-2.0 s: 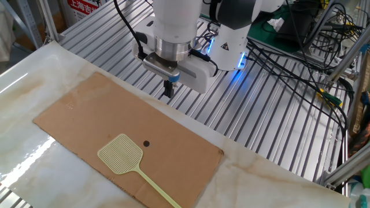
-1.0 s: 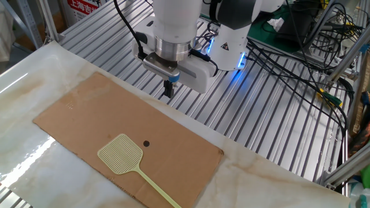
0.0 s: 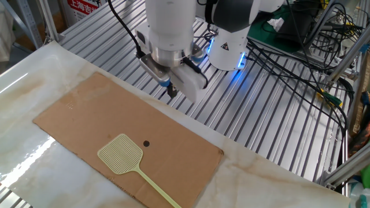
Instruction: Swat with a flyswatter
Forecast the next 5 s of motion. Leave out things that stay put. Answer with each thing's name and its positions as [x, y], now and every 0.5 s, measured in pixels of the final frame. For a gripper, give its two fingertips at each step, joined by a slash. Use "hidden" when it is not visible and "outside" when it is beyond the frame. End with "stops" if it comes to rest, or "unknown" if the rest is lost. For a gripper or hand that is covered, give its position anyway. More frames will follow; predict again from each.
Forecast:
gripper: [171, 95]/[171, 95] [176, 98]/[176, 98] [178, 103]/[178, 103] [177, 104]/[177, 104] [178, 105]/[178, 105] [179, 105]/[179, 105] [180, 109]/[180, 109] [181, 114]/[181, 114] [185, 128]/[185, 128] [188, 137]/[188, 137] [191, 151]/[191, 151]

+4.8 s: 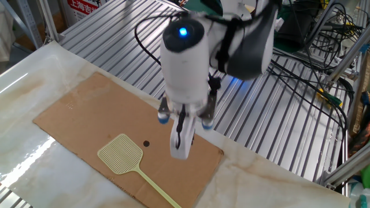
gripper: [189, 141]/[189, 141] [193, 156]/[193, 156] [193, 161]/[193, 161] [194, 171]/[194, 171] [194, 175]/[194, 175] [194, 175]/[194, 175] [192, 176]/[192, 176] [193, 177]/[193, 177] [193, 178]/[193, 178] [195, 191]/[195, 191] [196, 200]/[196, 200]

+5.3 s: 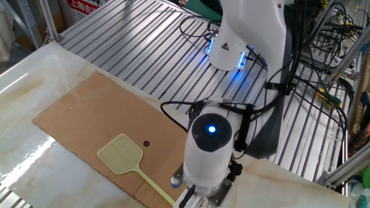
gripper: [197, 206]/[197, 206] outside outside outside outside outside outside outside [199, 206]/outside outside outside

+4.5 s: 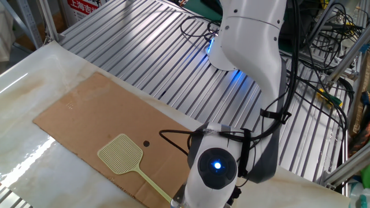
yellow-green flyswatter: [147, 179] [147, 179] [147, 179] [147, 179] [147, 179] [147, 179] [145, 180] [141, 184] [142, 181] [146, 172] [151, 167]
gripper: outside outside outside outside outside outside outside outside outside outside [198, 207]/outside

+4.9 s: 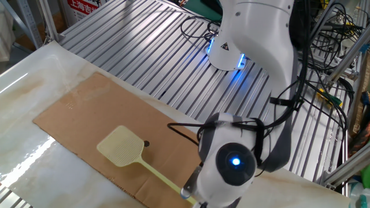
yellow-green flyswatter: [150, 168] [154, 164] [158, 161] [160, 160] [158, 161] [153, 165] [160, 164] [167, 162] [175, 161] [176, 162] [178, 164]
gripper: [198, 207]/outside [207, 198]/[206, 201] [209, 196]/[207, 199] [209, 196]/[208, 199] [209, 196]/[207, 199] [209, 197]/[207, 200] [217, 196]/[215, 198] [224, 194]/[222, 196] [225, 194]/[223, 196] [226, 194]/[224, 197] [227, 196]/[226, 198]

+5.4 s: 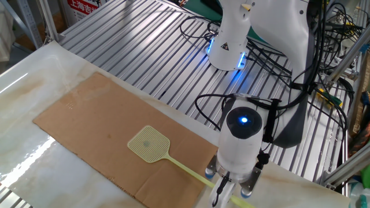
yellow-green flyswatter: [179, 164] [176, 162] [169, 158] [169, 159] stops
gripper: [227, 196]/[226, 198] [226, 192]/[224, 194] [225, 185]/[224, 188] [225, 183]/[224, 186] [224, 179]/[223, 182] [224, 179]/[223, 182] [224, 179]/[223, 182] [224, 179]/[223, 182] [225, 162]/[221, 189] [222, 160]/[224, 188] [218, 158]/[226, 186]

